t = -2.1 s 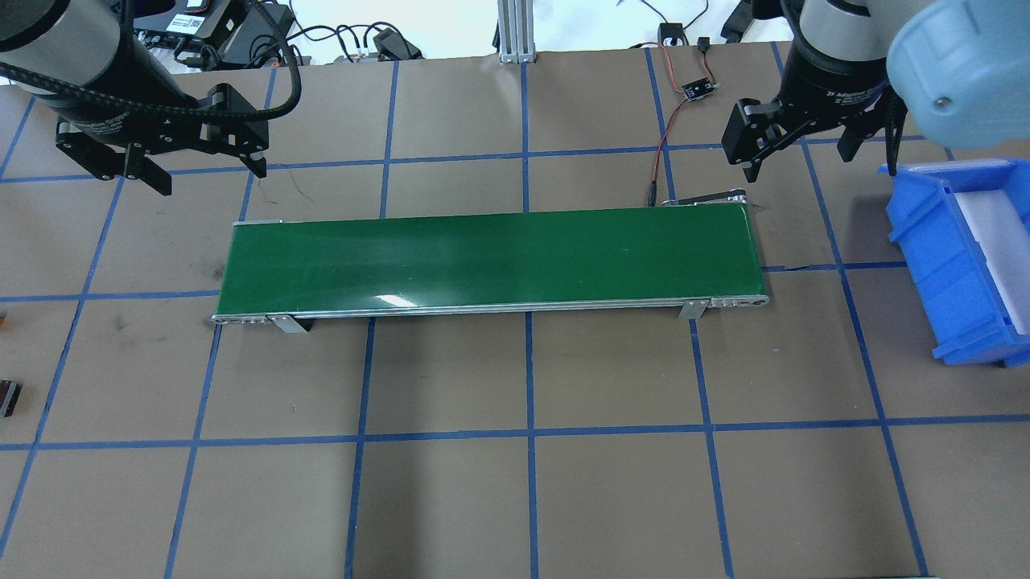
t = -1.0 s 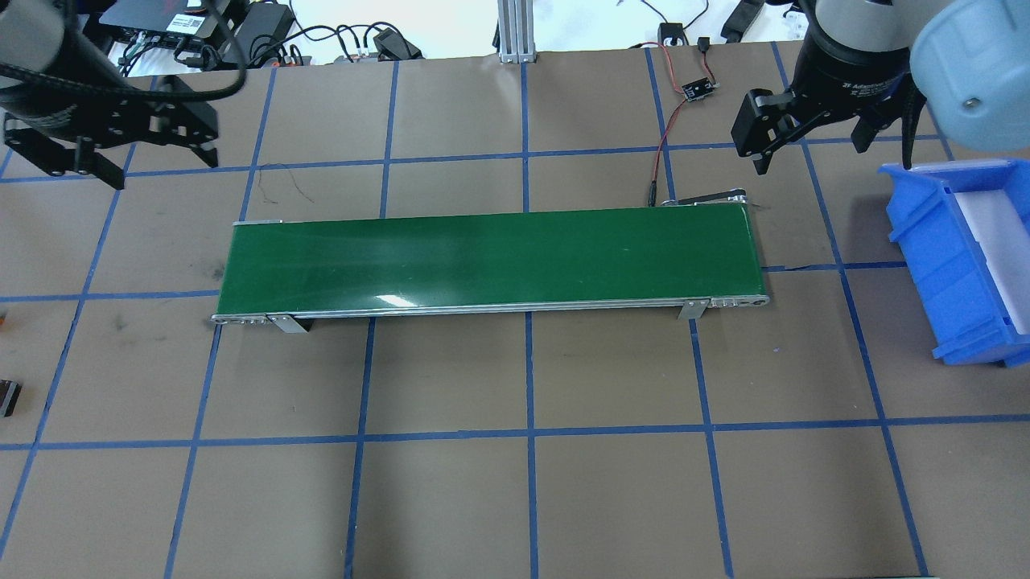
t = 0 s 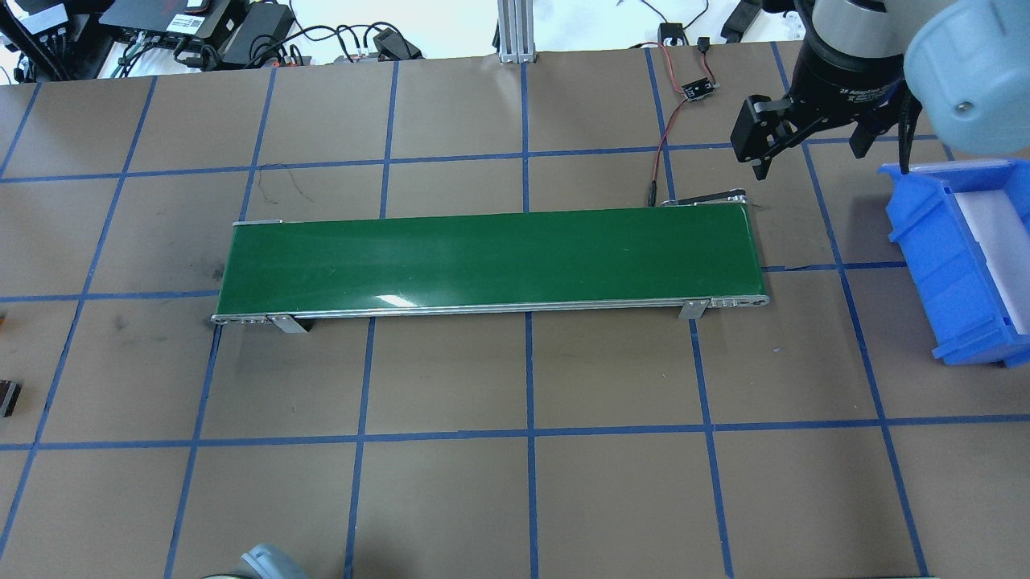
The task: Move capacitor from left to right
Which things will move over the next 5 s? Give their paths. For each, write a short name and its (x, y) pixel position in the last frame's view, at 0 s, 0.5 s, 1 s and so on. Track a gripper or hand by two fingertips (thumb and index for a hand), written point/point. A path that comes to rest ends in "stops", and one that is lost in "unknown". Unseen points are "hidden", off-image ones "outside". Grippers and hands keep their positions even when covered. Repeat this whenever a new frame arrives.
robot's left gripper: outside outside outside outside/(1, 353) outside/(21, 377) outside/(15, 410) outside/(6, 417) outside outside (80, 305)/(103, 305) (146, 287)/(170, 287)
robot's right gripper: (761, 170)/(850, 151) (760, 172)/(850, 153) (759, 175)/(848, 156) (755, 173)/(844, 154) (754, 173)/(843, 155) (752, 173)/(841, 155) (730, 154)/(815, 140) (674, 162)/(746, 158) (655, 182)/(722, 184) (643, 206)/(705, 209) (633, 213)/(693, 220)

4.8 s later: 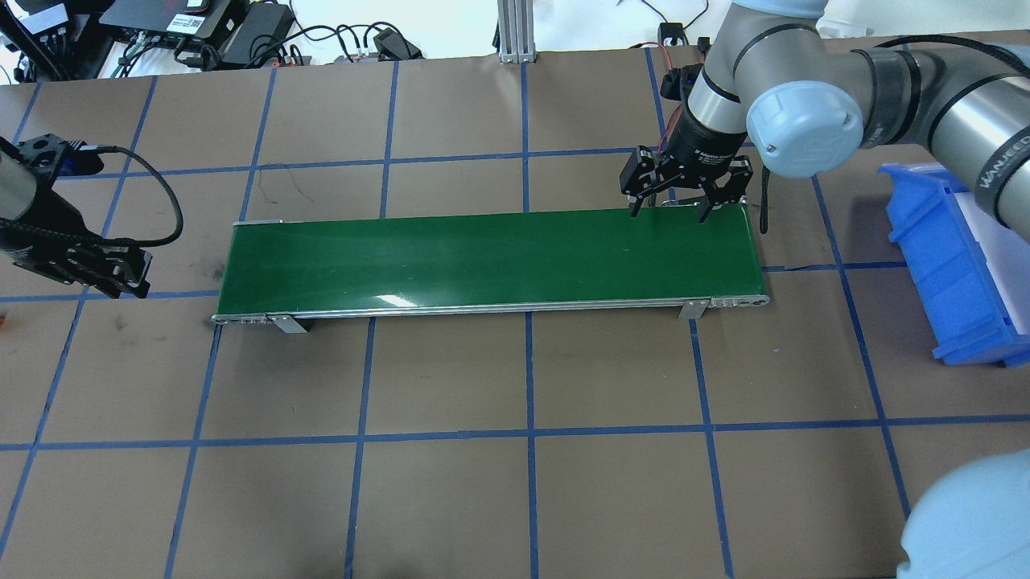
robot's left gripper: (120, 293)/(143, 293) (161, 285)/(185, 284) (175, 284)/(198, 283) (205, 273)/(227, 273) (247, 264)/(267, 263) (258, 266)/(278, 265) (260, 269)/(279, 268) (262, 272)/(282, 271) (264, 274)/(283, 272) (265, 276)/(286, 274) (255, 276)/(295, 273)

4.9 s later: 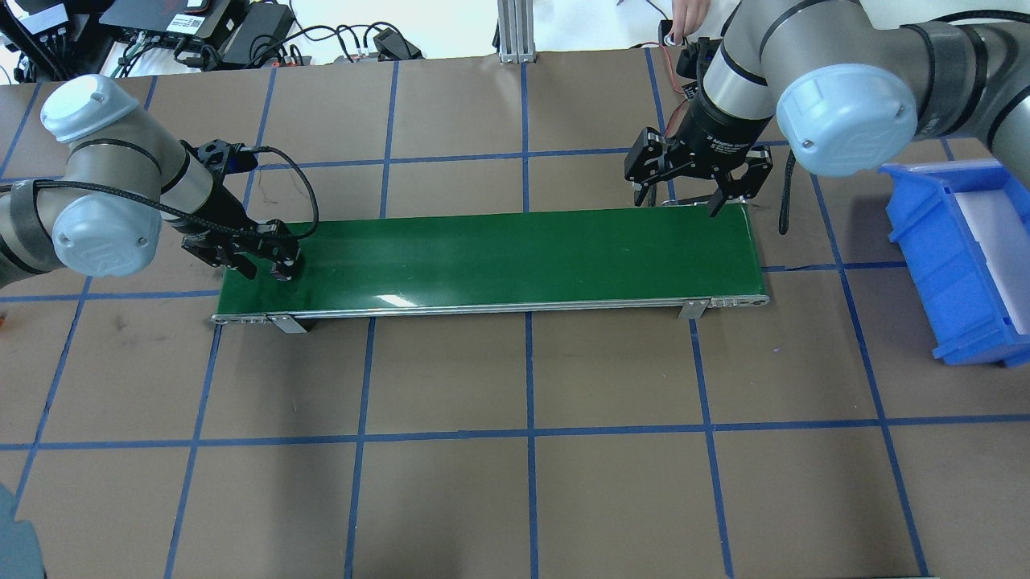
human hand: (673, 35)/(679, 43) (675, 35)/(681, 43) (689, 30)/(696, 36) (696, 24)/(704, 30) (686, 21)/(695, 28) (679, 23)/(692, 27) (683, 21)/(694, 26) stops
robot's left gripper: (260, 276)/(293, 273) (240, 274)/(295, 268) (209, 263)/(273, 244) (179, 244)/(254, 222) stops
robot's right gripper: (641, 200)/(707, 210) (639, 198)/(706, 208) (639, 199)/(706, 209) (639, 183)/(706, 193) (641, 176)/(709, 186) (639, 177)/(707, 187) (633, 182)/(701, 192) stops

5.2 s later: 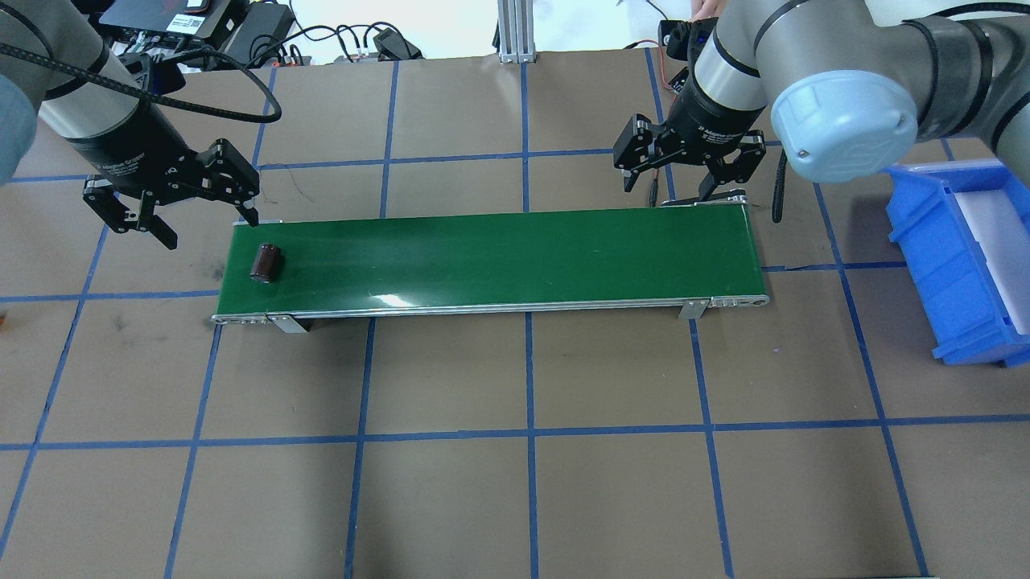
dark cylindrical capacitor: (266, 262) (270, 265) (336, 264) (384, 262) (433, 259) (491, 258) (544, 256) (596, 256) (641, 253) (695, 239) (776, 207)
robot's left gripper: (178, 244)/(253, 223) (178, 244)/(253, 223) (178, 243)/(253, 222) (178, 243)/(253, 222) (178, 243)/(253, 222) (178, 243)/(253, 222) (177, 241)/(252, 220) (139, 233)/(221, 215) (117, 215)/(204, 195) (175, 190)/(251, 161) (178, 186)/(254, 156)
robot's right gripper: (630, 185)/(699, 194) (630, 190)/(698, 199) (628, 193)/(696, 201) (601, 215)/(663, 224) (597, 251)/(656, 258) (610, 258)/(671, 264) (604, 235)/(662, 243) (606, 272)/(665, 281) (609, 257)/(664, 265) (668, 249)/(690, 249) (749, 213)/(772, 211)

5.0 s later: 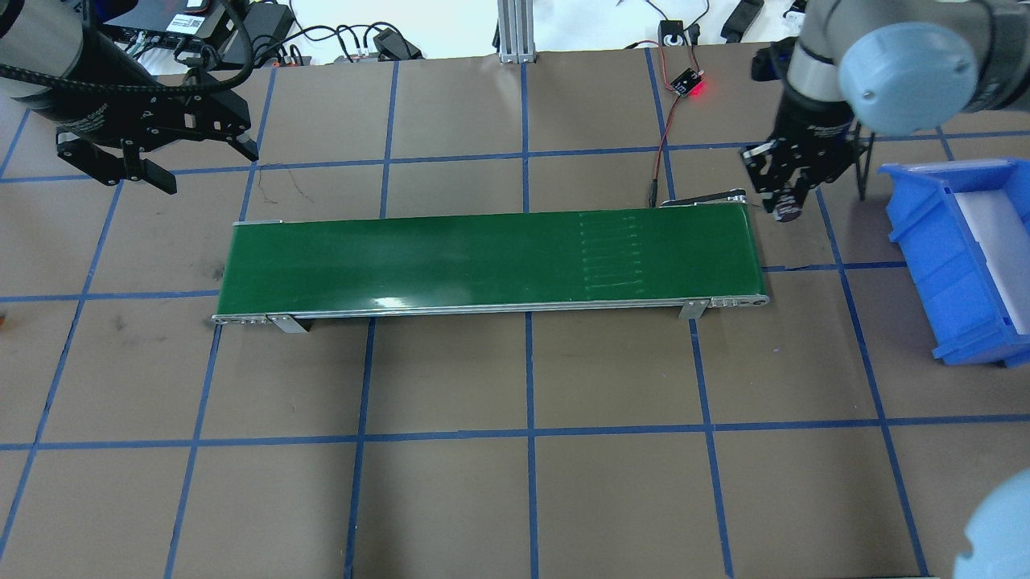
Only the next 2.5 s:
dark cylindrical capacitor: (784, 204) (971, 180) (1023, 191) (990, 221) (972, 225) (969, 225)
robot's left gripper: (178, 186)/(254, 155) (154, 194)/(235, 169) (223, 195)/(307, 178) (246, 188)/(330, 170) stops
robot's right gripper: (765, 208)/(789, 205) (949, 181)/(973, 174) (1009, 191)/(1028, 183) (969, 225)/(989, 220) (990, 220)/outside (975, 153)/outside

